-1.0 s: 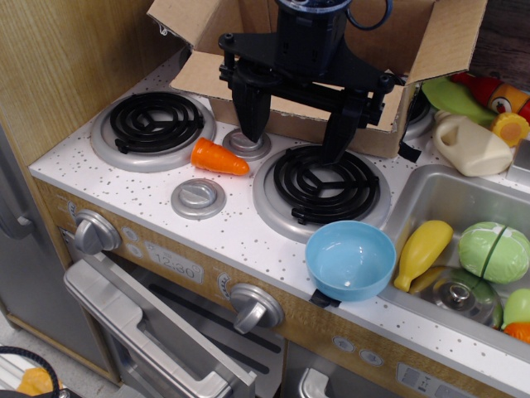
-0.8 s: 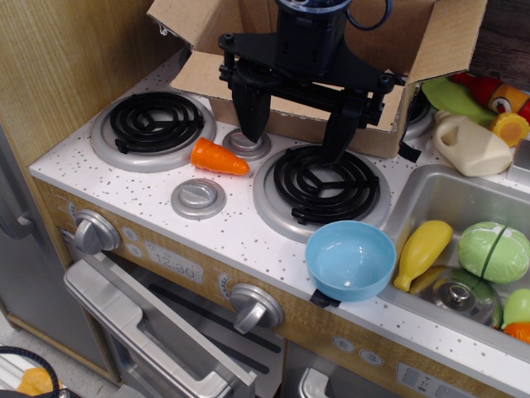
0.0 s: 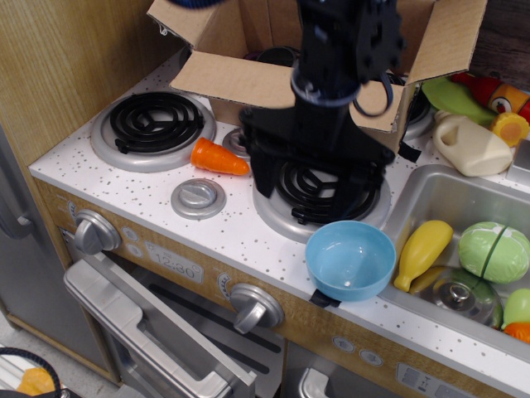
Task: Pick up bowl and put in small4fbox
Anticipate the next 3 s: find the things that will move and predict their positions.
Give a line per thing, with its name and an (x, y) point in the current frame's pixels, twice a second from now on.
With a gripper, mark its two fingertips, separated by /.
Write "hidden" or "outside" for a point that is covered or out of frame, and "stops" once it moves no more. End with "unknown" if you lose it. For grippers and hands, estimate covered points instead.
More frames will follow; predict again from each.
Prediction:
light blue bowl: (350, 260) (350, 260) (350, 260) (347, 242) (329, 153) (329, 55) (306, 0)
black gripper: (267, 197)/(340, 219) (277, 232)/(339, 248) (280, 262)/(333, 271) (295, 253)/(315, 256) (273, 153)/(289, 155) (277, 63)/(292, 65) outside

